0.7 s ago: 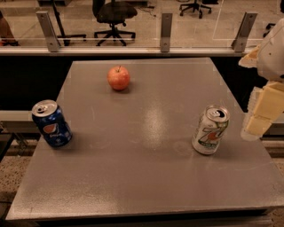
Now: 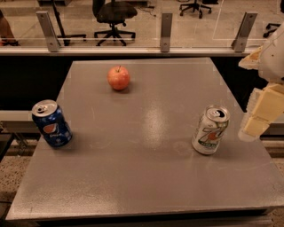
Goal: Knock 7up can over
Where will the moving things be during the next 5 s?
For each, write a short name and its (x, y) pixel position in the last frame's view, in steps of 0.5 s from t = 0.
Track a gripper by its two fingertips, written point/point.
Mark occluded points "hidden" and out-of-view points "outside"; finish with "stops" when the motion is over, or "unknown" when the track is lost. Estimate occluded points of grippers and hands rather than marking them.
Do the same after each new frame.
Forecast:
white 7up can: (210, 130) (210, 130) (210, 130) (210, 130) (210, 130) (210, 129) (210, 128) (207, 126) (200, 121) (194, 119) (191, 119)
robot gripper: (245, 138)/(240, 65) (236, 146)/(233, 75) (229, 150)/(228, 81) (224, 152)/(225, 84) (218, 153)/(221, 88) (213, 145)/(216, 94) (207, 136)/(210, 101) (201, 129)/(202, 105) (192, 126)/(191, 102) (184, 125)/(181, 101) (182, 127)/(176, 103)

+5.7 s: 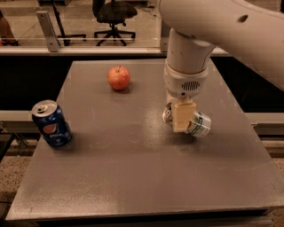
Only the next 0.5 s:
white 7up can: (187, 120) (176, 122)
robot gripper: (179, 130)/(172, 106) (184, 139)/(170, 94)

